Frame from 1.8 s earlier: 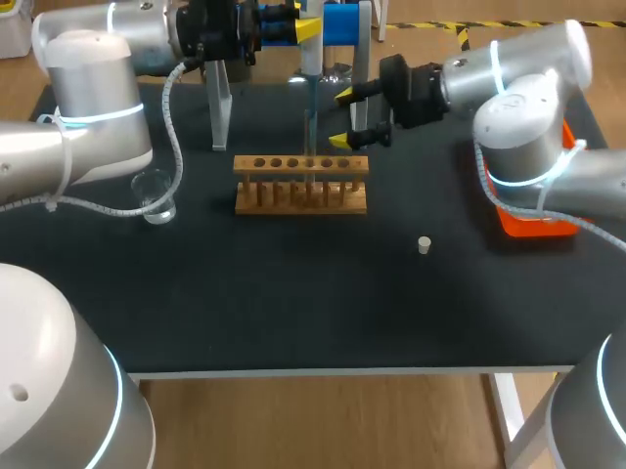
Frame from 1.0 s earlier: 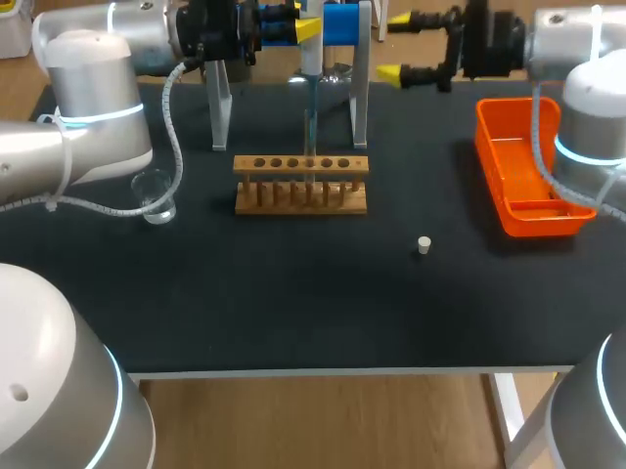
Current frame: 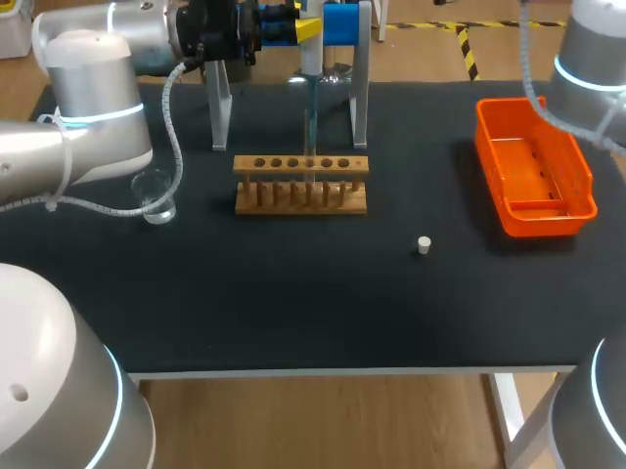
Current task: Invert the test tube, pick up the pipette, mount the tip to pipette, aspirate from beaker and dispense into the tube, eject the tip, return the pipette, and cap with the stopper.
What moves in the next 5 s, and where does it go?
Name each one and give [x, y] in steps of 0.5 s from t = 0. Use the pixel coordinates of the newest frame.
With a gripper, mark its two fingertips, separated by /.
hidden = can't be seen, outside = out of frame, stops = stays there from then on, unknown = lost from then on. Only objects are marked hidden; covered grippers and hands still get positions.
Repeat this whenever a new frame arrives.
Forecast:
robot's right gripper: outside outside outside outside outside outside outside outside [389, 36]/outside [364, 123]/[359, 80] [326, 143]/[322, 104]

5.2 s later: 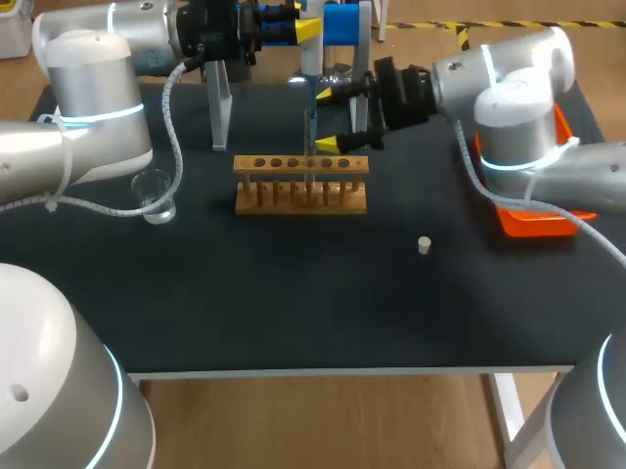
white and blue pipette: [312, 47] [312, 47] [312, 47] [312, 47] [312, 46] [313, 42] [314, 36] [315, 29] [316, 21] [318, 15] [285, 25]
robot's left gripper: [320, 11]/[321, 20] [320, 11]/[321, 20] [320, 11]/[321, 20] [320, 11]/[321, 20] [320, 11]/[321, 20] [322, 6]/[322, 16] [323, 0]/[324, 10] outside outside outside outside
robot's right gripper: [315, 145]/[311, 107] [298, 151]/[297, 116] [291, 161]/[293, 125] stops

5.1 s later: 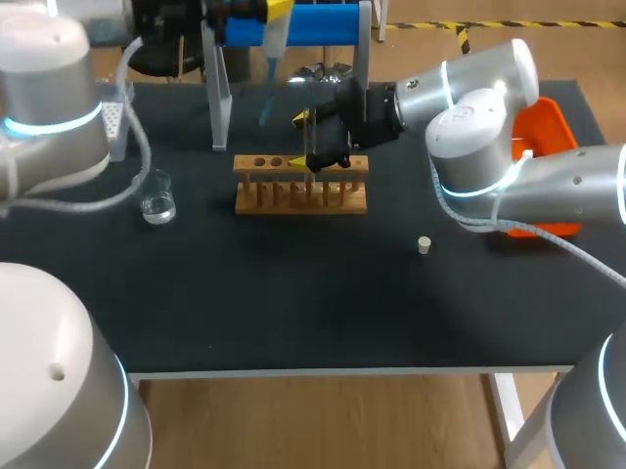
white and blue pipette: [277, 27] [268, 106] [287, 120] [302, 131] stops
robot's left gripper: outside [276, 64]/[280, 75] [307, 93]/[309, 104] stops
robot's right gripper: [288, 164]/[291, 128] [288, 164]/[291, 128] [288, 164]/[291, 128] [288, 164]/[291, 128] [314, 155]/[319, 118] [352, 160]/[356, 120] [366, 167]/[363, 126] [327, 148]/[324, 117] [306, 144]/[304, 116] [292, 140]/[290, 114] [285, 135]/[283, 116]

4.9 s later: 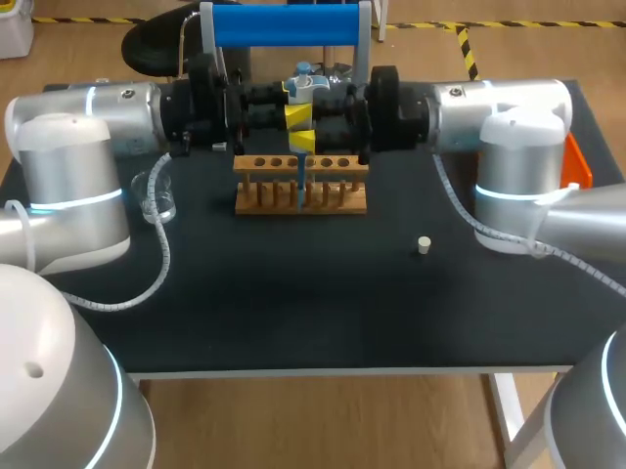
white and blue pipette: [302, 130] [302, 129] [301, 128] [309, 126] [333, 121] [363, 114] [385, 109] [415, 98] [480, 75] [537, 61] [569, 66]
robot's left gripper: [309, 94]/[311, 105] [309, 94]/[311, 105] [309, 93]/[311, 104] [308, 84]/[312, 115] [307, 79]/[313, 120] stops
robot's right gripper: [285, 136]/[284, 115] [283, 133]/[282, 119] [282, 132]/[281, 121] [287, 130]/[285, 120] [323, 131]/[319, 120] [366, 117]/[361, 106] [366, 117]/[362, 106] [400, 104]/[396, 94] [466, 82]/[461, 70] [529, 66]/[525, 55] [556, 68]/[552, 57]

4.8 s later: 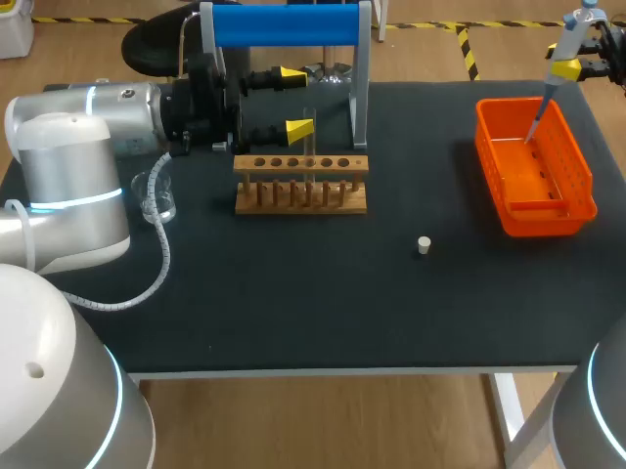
white and blue pipette: [562, 62] [577, 72] [579, 77] stops
robot's left gripper: [307, 79]/[313, 120] [307, 79]/[313, 120] [307, 79]/[313, 120] [307, 79]/[313, 120] [307, 79]/[313, 120] [307, 79]/[313, 120] [307, 79]/[313, 120] [307, 79]/[313, 120] [344, 56]/[354, 97] [425, 31]/[437, 70] [461, 36]/[468, 55]
robot's right gripper: [548, 66]/[544, 56] [562, 75]/[558, 64] [566, 79]/[562, 69] stops

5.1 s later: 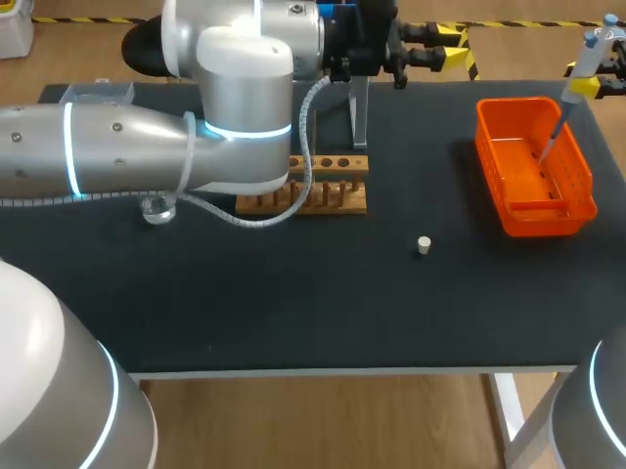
robot's left gripper: [463, 39]/[467, 52] [471, 45]/[471, 45] [517, 34]/[517, 34] [555, 24]/[555, 24] [580, 22]/[580, 22] [588, 21]/[588, 21] [595, 23]/[595, 23] [599, 25]/[599, 25] [601, 29]/[601, 29] [599, 31]/[599, 31] [597, 36]/[597, 36]

